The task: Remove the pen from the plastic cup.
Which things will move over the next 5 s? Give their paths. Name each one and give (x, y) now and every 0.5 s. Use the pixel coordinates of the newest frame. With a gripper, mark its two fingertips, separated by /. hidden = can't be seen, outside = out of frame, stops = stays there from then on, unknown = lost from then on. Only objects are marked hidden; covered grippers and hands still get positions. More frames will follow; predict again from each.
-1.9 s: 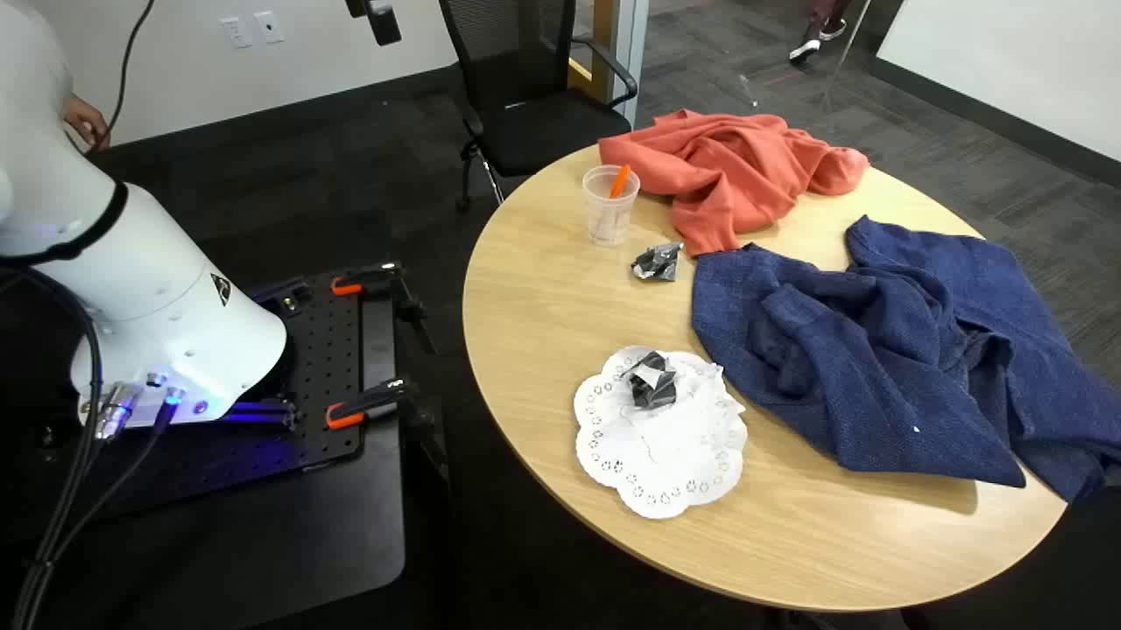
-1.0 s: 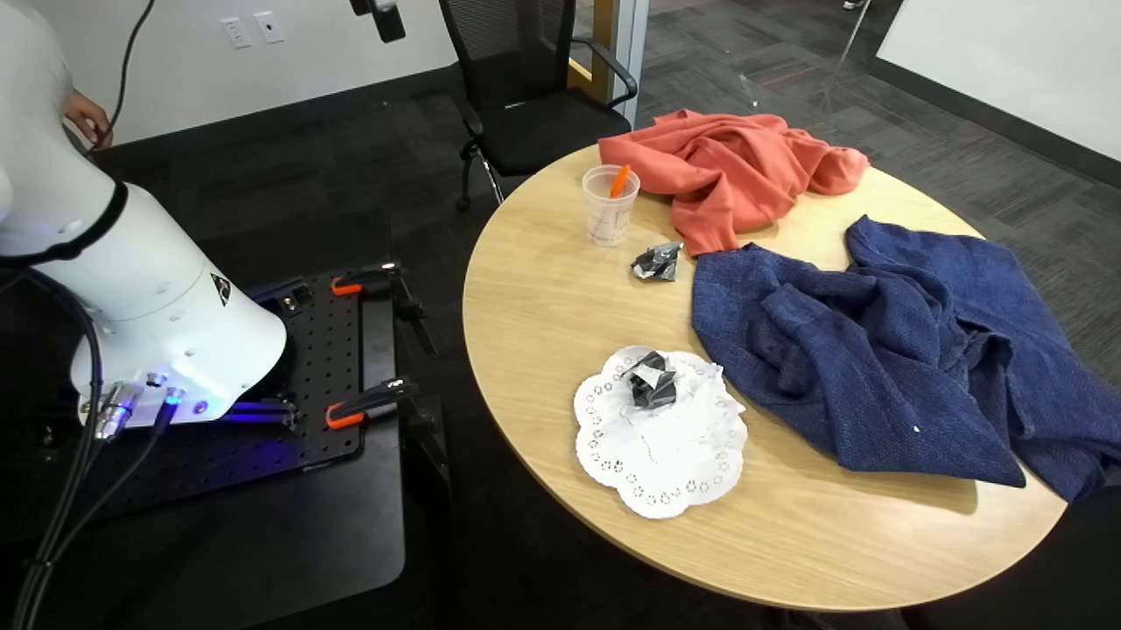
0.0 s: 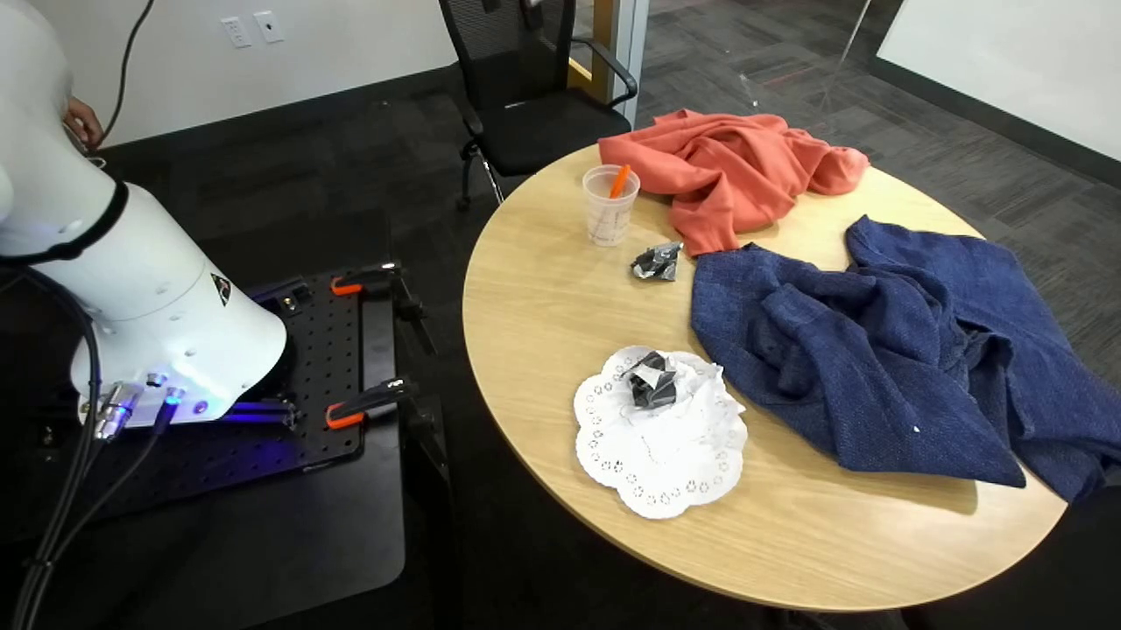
gripper: (538, 26)/(497, 9) (581, 57)/(540, 40) (597, 86)/(557, 66) (597, 86)/(557, 65) (613, 106)/(572, 86) (621, 134)/(579, 114) (621, 151)/(580, 130) (622, 157)/(595, 143) (628, 167)/(606, 155) (627, 182)/(610, 171) (624, 191)/(608, 181)

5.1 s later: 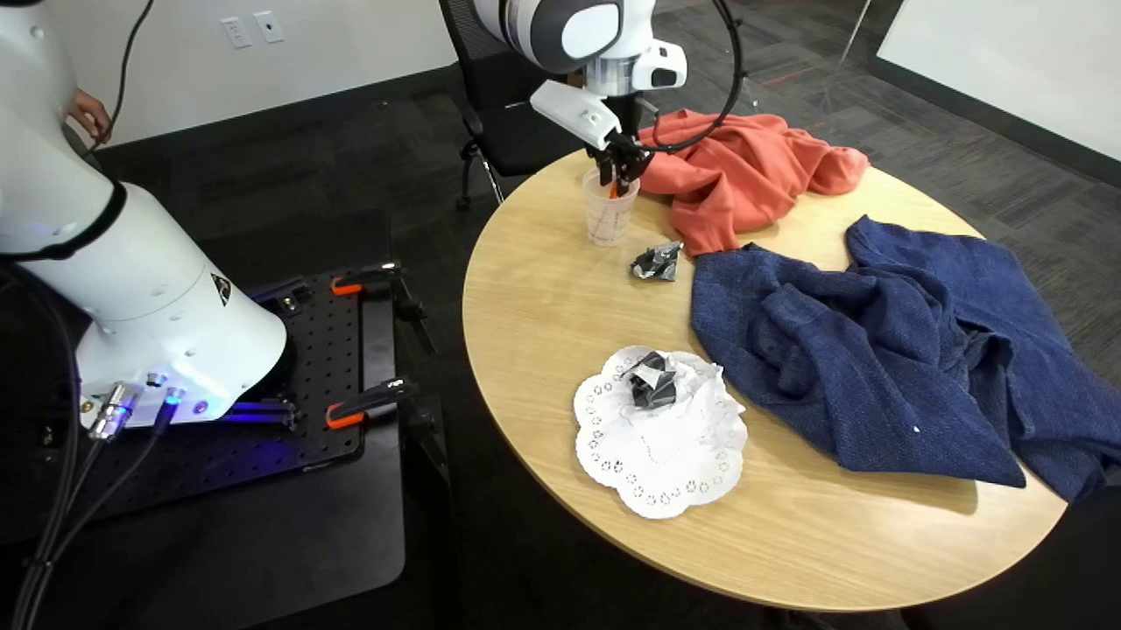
pen with orange cap: (609, 200) (609, 200) (609, 200) (611, 200) (607, 171) (595, 140) (556, 147) (539, 179) (537, 196) (539, 205) (545, 214)
gripper: (623, 192)/(607, 183) (623, 195)/(609, 186) (629, 197)/(616, 188) (627, 195)/(621, 191) (624, 161)/(618, 158) (612, 111)/(605, 109) (568, 117)/(561, 116) (549, 156)/(541, 155) (547, 175)/(539, 174) (547, 187)/(540, 187) (552, 189)/(545, 188)

